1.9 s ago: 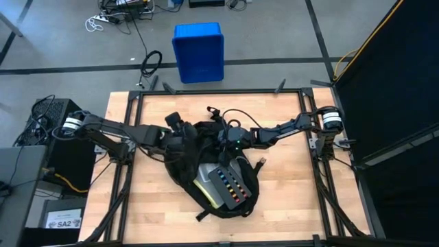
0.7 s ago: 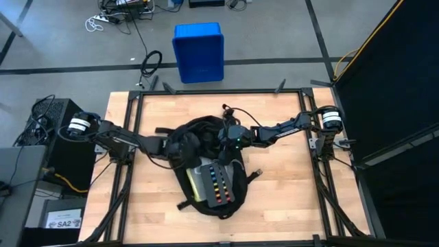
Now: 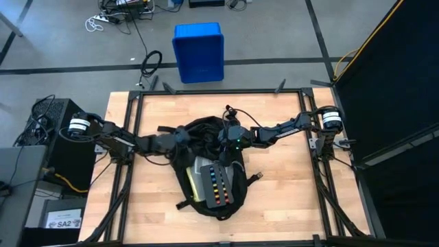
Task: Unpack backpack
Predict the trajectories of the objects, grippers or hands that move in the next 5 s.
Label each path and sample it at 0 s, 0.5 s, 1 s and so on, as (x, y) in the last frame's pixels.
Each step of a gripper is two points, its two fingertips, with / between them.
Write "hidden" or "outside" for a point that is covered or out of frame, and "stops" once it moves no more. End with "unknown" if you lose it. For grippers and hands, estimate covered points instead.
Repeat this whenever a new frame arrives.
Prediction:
robot's left gripper: (203, 141)/(205, 147) (203, 142)/(205, 148) (205, 141)/(206, 147) (206, 139)/(206, 146) (206, 140)/(205, 147) (204, 143)/(202, 151) (207, 142)/(205, 150) (212, 163)/(210, 172) (200, 183)/(199, 191) (202, 180)/(201, 187) (206, 169)/(206, 177)
robot's right gripper: (212, 151)/(213, 147) (212, 153)/(212, 148) (213, 159)/(213, 154) (216, 172)/(216, 167) (220, 185)/(219, 180) (225, 198)/(223, 192) (229, 205)/(227, 199) (230, 204)/(228, 199) (238, 206)/(237, 202) (237, 197)/(236, 193) (212, 167)/(212, 163)

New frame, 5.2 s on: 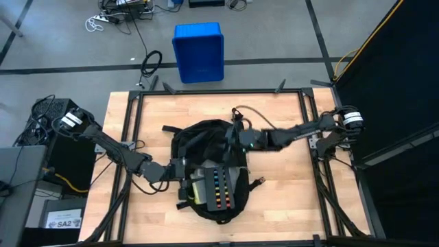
robot's left gripper: (206, 169)/(206, 177) (205, 172)/(204, 186) (208, 188)/(206, 201) (207, 185)/(206, 197) (208, 159)/(212, 169) (207, 129)/(212, 138) (213, 135)/(216, 144) (219, 140)/(220, 148) (219, 141)/(220, 149) (213, 137)/(214, 145) (214, 135)/(214, 143)
robot's right gripper: (214, 145)/(215, 142) (217, 139)/(218, 136) (220, 138)/(221, 134) (234, 175)/(233, 171) (233, 170)/(233, 166) (235, 165)/(235, 161) (237, 167)/(237, 163) (236, 189)/(235, 185) (241, 183)/(241, 179) (239, 171)/(238, 167) (230, 171)/(229, 167)

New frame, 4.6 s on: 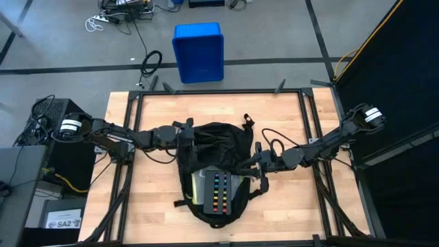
dark gray box of colored markers: (217, 192) (218, 191) (218, 190) (220, 187) (222, 184) stops
translucent gray plastic case: (215, 185) (216, 184) (216, 183) (217, 180) (219, 178) stops
yellow notebook: (212, 186) (212, 185) (212, 184) (213, 182) (215, 179) stops
robot's left gripper: (213, 137)/(214, 144) (214, 135)/(214, 142) (213, 134)/(214, 142) (205, 149)/(203, 158) (202, 182)/(200, 191) (203, 183)/(202, 192) (203, 183)/(202, 192) (203, 170)/(203, 179) (208, 143)/(211, 151) (211, 142)/(213, 151) (211, 137)/(213, 145)
robot's right gripper: (238, 170)/(238, 166) (225, 173)/(224, 169) (217, 144)/(218, 142) (218, 142)/(219, 139) (222, 137)/(224, 134) (219, 139)/(220, 137) (224, 149)/(224, 146) (224, 144)/(224, 141) (230, 132)/(231, 129) (229, 137)/(230, 134) (228, 137)/(230, 134)

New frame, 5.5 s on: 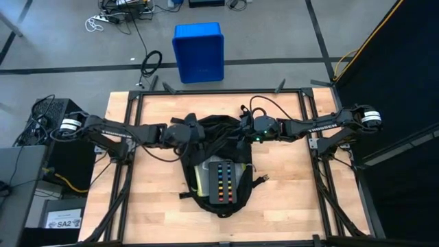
black backpack: (216, 165) (216, 165) (215, 162) (218, 165) (223, 164) stops
dark gray box of colored markers: (223, 183) (223, 183) (221, 180) (223, 183) (232, 182) (239, 180) stops
translucent gray plastic case: (219, 176) (219, 176) (218, 174) (220, 176) (228, 177) (233, 174) stops
yellow notebook: (215, 178) (215, 178) (214, 175) (216, 178) (223, 178) (229, 175) stops
robot's left gripper: (213, 132)/(215, 140) (208, 126)/(211, 134) (199, 118)/(203, 125) (208, 127)/(211, 134) (215, 129)/(218, 136) (223, 125)/(225, 134) (224, 142)/(224, 152) (224, 144)/(224, 155) (223, 149)/(223, 160) (222, 153)/(221, 163) (219, 155)/(220, 165)
robot's right gripper: (227, 138)/(229, 134) (226, 139)/(228, 134) (226, 142)/(228, 136) (229, 138)/(231, 132) (238, 127)/(241, 122) (244, 127)/(247, 122) (240, 129)/(243, 124) (231, 128)/(234, 123) (225, 121)/(226, 116) (226, 128)/(225, 123) (227, 132)/(225, 126)

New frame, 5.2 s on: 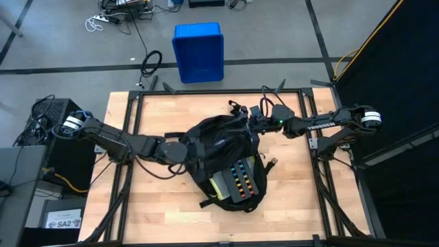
robot's left gripper: (219, 147)/(220, 157) (224, 143)/(226, 152) (225, 139)/(226, 140) (226, 138)/(226, 138) (226, 137)/(226, 137) (226, 133)/(226, 133) (226, 134)/(226, 134) (226, 135)/(226, 135) (226, 135)/(226, 135) (226, 135)/(226, 135) (223, 128)/(223, 128)
robot's right gripper: (226, 132)/(225, 126) (226, 132)/(225, 126) (229, 159)/(226, 154) (235, 186)/(233, 181) (242, 175)/(242, 172) (240, 177)/(240, 176) (229, 206)/(228, 203) (229, 212)/(227, 203) (229, 205)/(228, 195) (232, 204)/(231, 199) (238, 206)/(238, 206)

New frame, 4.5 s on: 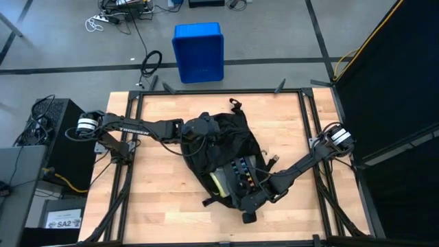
robot's left gripper: (226, 135)/(226, 135) (223, 128)/(223, 128) (218, 123)/(218, 123) (217, 124)/(217, 124) (209, 121)/(209, 121) (200, 122)/(200, 122) (196, 123)/(196, 123) (198, 125)/(199, 126) (196, 104)/(198, 109) (191, 104)/(188, 112) (219, 148)/(218, 160)
robot's right gripper: (232, 204)/(231, 199) (238, 206)/(238, 206) stops

